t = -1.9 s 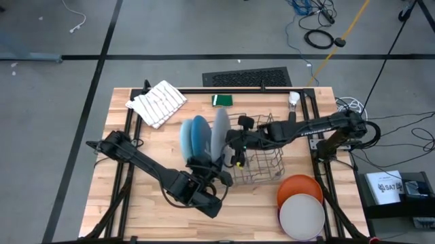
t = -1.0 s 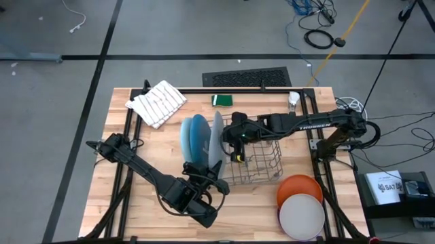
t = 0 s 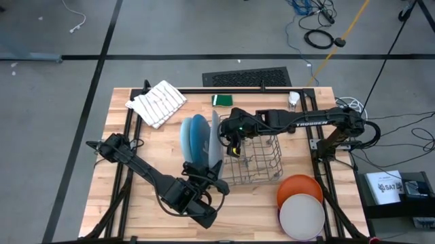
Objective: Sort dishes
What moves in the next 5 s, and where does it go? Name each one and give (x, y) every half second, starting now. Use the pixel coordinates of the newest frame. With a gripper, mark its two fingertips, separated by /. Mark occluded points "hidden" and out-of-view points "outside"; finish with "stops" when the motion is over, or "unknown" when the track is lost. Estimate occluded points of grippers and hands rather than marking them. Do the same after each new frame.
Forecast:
large grey plate: (215, 144) (216, 148) (216, 151) (215, 150) (216, 146) (213, 140) (207, 141) (207, 140) (207, 139) (210, 138) (212, 137)
dark blue plate: (200, 145) (200, 145) (200, 145) (200, 145) (200, 144) (199, 143) (197, 142) (196, 140) stops
light blue plate: (191, 147) (191, 147) (191, 147) (191, 147) (191, 147) (190, 145) (188, 143) (188, 141) stops
wire dish rack: (239, 150) (239, 150) (239, 150) (239, 150) (239, 149) (237, 148) (234, 147) (233, 147) stops
robot's left gripper: (222, 161)/(223, 161) (223, 167)/(226, 168) (222, 171)/(224, 173) (220, 171)/(222, 173) (221, 164)/(222, 165) (215, 160)/(216, 160) (211, 160)/(211, 160) (209, 157)/(210, 157) (210, 155)/(212, 155) (209, 154)/(212, 154) (205, 153)/(211, 155)
robot's right gripper: (220, 133)/(220, 133) (220, 135)/(220, 135) (219, 136)/(219, 136) (218, 144)/(218, 144) (221, 153)/(221, 152) (233, 157)/(232, 153) (241, 161)/(240, 157) (240, 164)/(238, 160) stops

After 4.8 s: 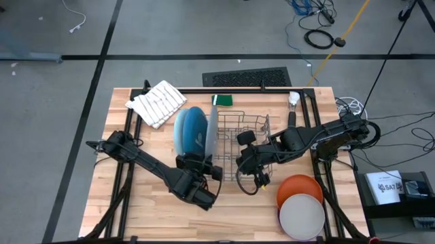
large grey plate: (211, 137) (214, 138) (217, 138) (209, 137) (202, 137) stops
robot's left gripper: (206, 153)/(212, 155) (202, 151)/(208, 153) (195, 149)/(200, 153) (179, 156)/(183, 162) (179, 156)/(183, 163) (178, 147)/(184, 153) (184, 134)/(190, 139) (198, 135)/(201, 140) (229, 150)/(229, 150) (234, 154)/(234, 154) (233, 154)/(234, 155)
robot's right gripper: (239, 165)/(238, 162) (240, 167)/(238, 163) (227, 159)/(226, 155) (211, 137)/(211, 133) (198, 136)/(198, 132) (215, 142)/(214, 138) (259, 141)/(259, 141) (288, 172)/(288, 172) (300, 198)/(299, 190) stops

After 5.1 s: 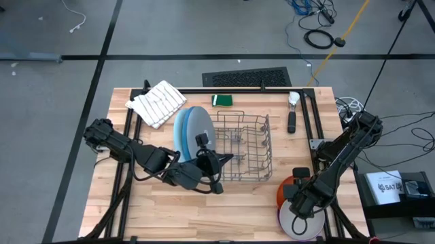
small off-white plate: (302, 217) (302, 217) (302, 217) (296, 220) (297, 215) (296, 210) (287, 202) (267, 183) (245, 147) (239, 121) (237, 119)
orange plate: (300, 196) (300, 196) (300, 196) (300, 200) (298, 206) (296, 215) (296, 220) stops
purple plate: (300, 213) (300, 213) (300, 214) (295, 218) (295, 220) (294, 220) hidden hidden hidden hidden hidden
robot's left gripper: (233, 154)/(234, 155) (233, 154)/(234, 155) (233, 154)/(233, 155) (233, 154)/(233, 155) (233, 154)/(233, 155) (229, 145)/(230, 146) (229, 145)/(229, 145) (227, 139)/(227, 139) (222, 125)/(222, 126) (211, 111)/(215, 116) (219, 115)/(222, 121)
robot's right gripper: (297, 198)/(296, 190) (296, 200)/(295, 192) (295, 200)/(294, 194) (294, 196)/(294, 195) (297, 192)/(297, 192) (296, 185)/(296, 185) (291, 182)/(291, 182) (272, 162)/(272, 162) (253, 131)/(253, 131) (257, 107)/(257, 107) (256, 106)/(256, 106)

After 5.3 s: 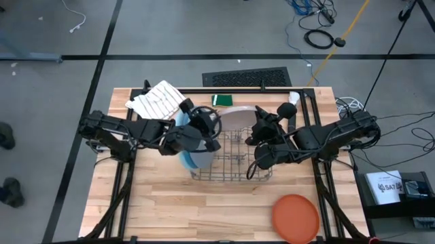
small off-white plate: (237, 118) (232, 127) (228, 137) (224, 144) (220, 141) (216, 139) (217, 135) (223, 136) stops
robot's left gripper: (217, 109)/(220, 115) (222, 109)/(222, 110) (222, 119)/(222, 121) (219, 136)/(218, 137) (223, 136)/(222, 137) (222, 135)/(221, 136) (223, 134)/(222, 134) (225, 126)/(224, 126) (228, 137)/(227, 137) (224, 134)/(223, 134) (225, 136)/(223, 135)
robot's right gripper: (256, 107)/(256, 107) (253, 109)/(253, 109) (241, 148)/(242, 139) (245, 168)/(245, 159) stops

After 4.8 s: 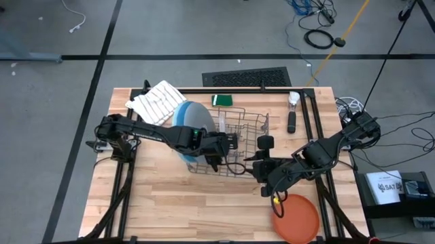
orange plate: (296, 219) (296, 219) (296, 219) (296, 219) (296, 219) (296, 219) (296, 219) (296, 219) (296, 219) (295, 215) (290, 208)
robot's left gripper: (228, 135)/(227, 135) (224, 136)/(222, 135) (223, 135)/(221, 136) (224, 132)/(217, 132) (226, 121)/(220, 123) (216, 131)/(215, 141) (217, 154)/(215, 164) (214, 166)/(212, 176) stops
robot's right gripper: (244, 169)/(244, 160) (245, 169)/(244, 161) (245, 169)/(244, 161) (245, 169)/(244, 161) (244, 170)/(243, 162) (272, 183)/(270, 175) (293, 208)/(292, 201) (293, 200)/(292, 194) (293, 195)/(292, 194) (293, 191)/(293, 191) (291, 184)/(291, 184)

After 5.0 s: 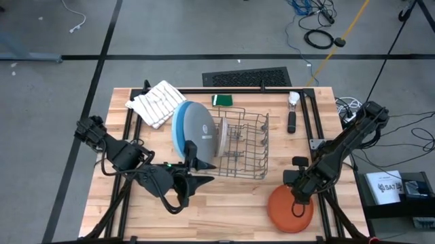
orange plate: (290, 208) (287, 203) (274, 191) (262, 153) (254, 129) (248, 124) (246, 121) (242, 127) (247, 132) (244, 143) (243, 140)
robot's left gripper: (216, 168)/(215, 177) (219, 166)/(217, 176) (220, 143)/(221, 153) (228, 128)/(231, 138) (223, 102)/(229, 111) (228, 117)/(231, 126) (228, 107)/(231, 113) (230, 110)/(230, 110) (244, 123)/(244, 123) (244, 131)/(244, 131) (246, 122)/(246, 122)
robot's right gripper: (291, 184)/(291, 184) (289, 180)/(289, 180) (277, 168)/(277, 168) (278, 130)/(278, 130) (275, 115)/(275, 115) (271, 114)/(271, 114) (270, 115)/(270, 115) (259, 130)/(265, 124) (259, 151)/(264, 141) (265, 138)/(265, 138) (249, 138)/(249, 138)

